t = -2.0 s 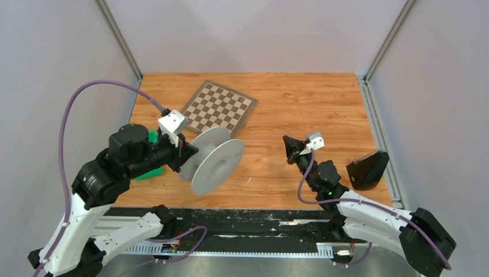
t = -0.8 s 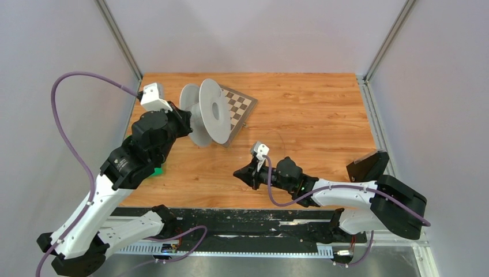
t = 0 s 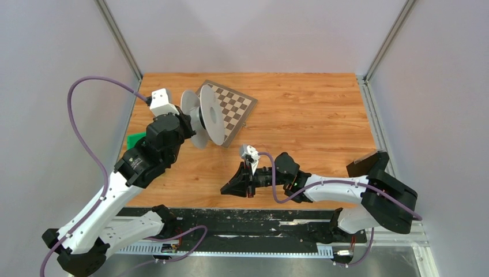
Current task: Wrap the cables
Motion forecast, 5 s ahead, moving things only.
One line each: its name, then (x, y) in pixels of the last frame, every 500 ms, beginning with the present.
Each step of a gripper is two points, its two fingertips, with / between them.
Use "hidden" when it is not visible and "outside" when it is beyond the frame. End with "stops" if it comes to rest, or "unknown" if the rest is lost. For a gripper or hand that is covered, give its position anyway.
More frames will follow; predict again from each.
light grey cable spool: (202, 116) (205, 119) (214, 132) (220, 145) (221, 155) (225, 160) (234, 155) (237, 146) (236, 136) (236, 128) (218, 116)
thin red wire: (224, 161) (222, 164) (227, 160) (238, 157) (248, 157) (248, 157) (242, 155) (240, 153) (243, 152) (242, 154) (228, 156)
robot's left gripper: (188, 116)/(188, 116) (189, 117)/(189, 117) (206, 131)/(206, 131) (213, 139)/(213, 139) (216, 148)/(216, 148) (214, 152)/(214, 152) (218, 147)/(218, 147) (218, 136)/(218, 136) (215, 128)/(215, 128) (214, 124)/(214, 124) (192, 115)/(192, 115)
robot's right gripper: (220, 191)/(220, 190) (220, 198)/(220, 197) (215, 172)/(215, 171) (234, 148)/(234, 148) (248, 150)/(248, 149) (254, 156)/(255, 155) (253, 163)/(254, 160) (253, 172)/(254, 170) (252, 177)/(253, 176) (242, 184)/(243, 184) (231, 192)/(231, 191)

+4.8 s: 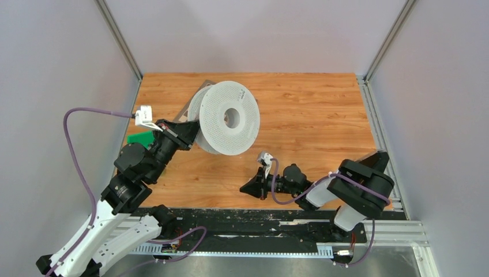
light grey cable spool: (224, 118) (206, 113) (202, 126) (209, 140) (214, 157) (218, 155) (223, 155) (223, 140) (219, 126) (216, 121) (212, 117)
thin red wire: (235, 155) (214, 157) (210, 158) (219, 157) (233, 155) (241, 155) (238, 155) (236, 152) (237, 151) (234, 153) (226, 152)
robot's left gripper: (202, 119)/(202, 119) (190, 114)/(190, 114) (191, 123)/(191, 123) (198, 135)/(198, 135) (206, 151)/(206, 151) (205, 148)/(205, 148) (206, 150)/(206, 150) (204, 134)/(204, 134) (197, 124)/(197, 124) (195, 120)/(195, 120) (192, 119)/(192, 119)
robot's right gripper: (239, 189)/(239, 188) (216, 191)/(216, 191) (211, 182)/(212, 181) (215, 162)/(215, 161) (231, 150)/(231, 149) (250, 153)/(250, 152) (254, 159)/(254, 158) (250, 168)/(250, 168) (244, 174)/(244, 173) (236, 183)/(236, 183) (227, 184)/(228, 184)

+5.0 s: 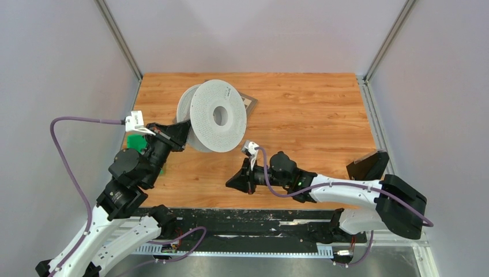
light grey cable spool: (212, 116) (207, 115) (207, 124) (206, 134) (209, 154) (215, 163) (219, 167) (220, 168) (231, 171) (234, 175) (235, 179)
thin red wire: (225, 152) (220, 152) (214, 153) (215, 152) (224, 155) (231, 161) (233, 165) stops
robot's left gripper: (191, 119)/(191, 119) (187, 118)/(187, 118) (195, 122)/(195, 122) (195, 130)/(195, 130) (202, 146)/(202, 146) (208, 157)/(208, 157) (212, 160)/(212, 160) (212, 162)/(212, 162) (220, 162)/(220, 162) (220, 161)/(220, 161) (223, 156)/(223, 156)
robot's right gripper: (226, 184)/(226, 183) (223, 186)/(223, 185) (218, 174)/(219, 173) (215, 158)/(216, 157) (227, 149)/(227, 149) (235, 156)/(235, 156) (244, 161)/(244, 161) (243, 160)/(243, 160) (243, 159)/(243, 159) (248, 166)/(248, 165) (247, 168)/(247, 167)

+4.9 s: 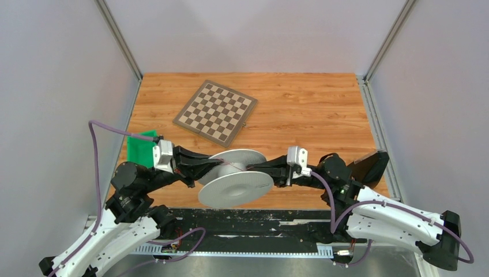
light grey cable spool: (235, 179) (236, 178) (236, 176) (236, 170) (232, 161) (227, 161) (223, 166) (217, 159) (210, 148) (206, 142) (207, 143)
thin red wire: (235, 166) (235, 165) (234, 164) (231, 160) (228, 156) (227, 159) (228, 164) (214, 154) (207, 146) (202, 141) (204, 143)
robot's left gripper: (223, 157)/(223, 157) (222, 154)/(222, 154) (222, 153)/(222, 153) (221, 150)/(221, 150) (216, 141)/(216, 141) (215, 143)/(215, 143) (218, 147)/(218, 147) (205, 138)/(205, 138) (193, 126)/(193, 126) stops
robot's right gripper: (246, 170)/(246, 169) (250, 169)/(250, 166) (255, 170)/(256, 165) (265, 174)/(267, 166) (272, 169)/(277, 162) (278, 157)/(284, 149) (253, 150)/(260, 140) (259, 175)/(264, 164) (242, 198)/(242, 185) (234, 191)/(230, 181) (230, 185)/(225, 176)

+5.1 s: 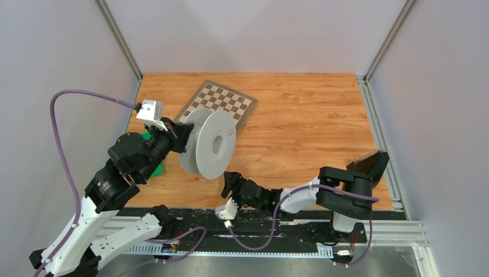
light grey cable spool: (207, 143) (206, 143) (212, 143) (216, 145) (219, 153) (219, 160) (218, 161) (219, 161) (218, 163) stops
thin red wire: (205, 143) (206, 144) (209, 147) (212, 148) (215, 150) (218, 152) (224, 154) (227, 155) stops
robot's left gripper: (193, 123)/(193, 123) (192, 124)/(192, 124) (197, 128)/(197, 128) (202, 131)/(202, 131) (208, 137)/(208, 137) (212, 143)/(212, 143) (216, 146)/(216, 146) (220, 146)/(220, 146) (218, 146)/(218, 146) stops
robot's right gripper: (230, 181)/(225, 173) (218, 176)/(218, 175) (209, 175)/(209, 174) (210, 164)/(210, 163) (210, 140)/(211, 140) (221, 133)/(222, 133) (235, 140)/(235, 140) (240, 145)/(240, 145) (234, 146)/(234, 146) stops

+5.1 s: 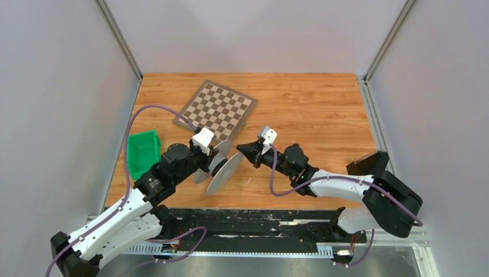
robot's left gripper: (217, 149)/(217, 149) (219, 150)/(219, 150) (217, 153)/(217, 153) (219, 155)/(219, 155) (221, 155)/(221, 155) (222, 156)/(222, 156) (223, 157)/(223, 157) (223, 157)/(223, 157) (224, 154)/(224, 154) (225, 154)/(225, 154) (224, 149)/(224, 149)
robot's right gripper: (236, 148)/(237, 147) (235, 145)/(235, 145) (234, 150)/(234, 150) (226, 156)/(227, 156) (227, 159)/(227, 159) (228, 161)/(229, 161) (231, 161)/(232, 162) (232, 161)/(233, 161) (234, 157)/(237, 158) (237, 157)/(242, 158) (246, 154)/(251, 153)

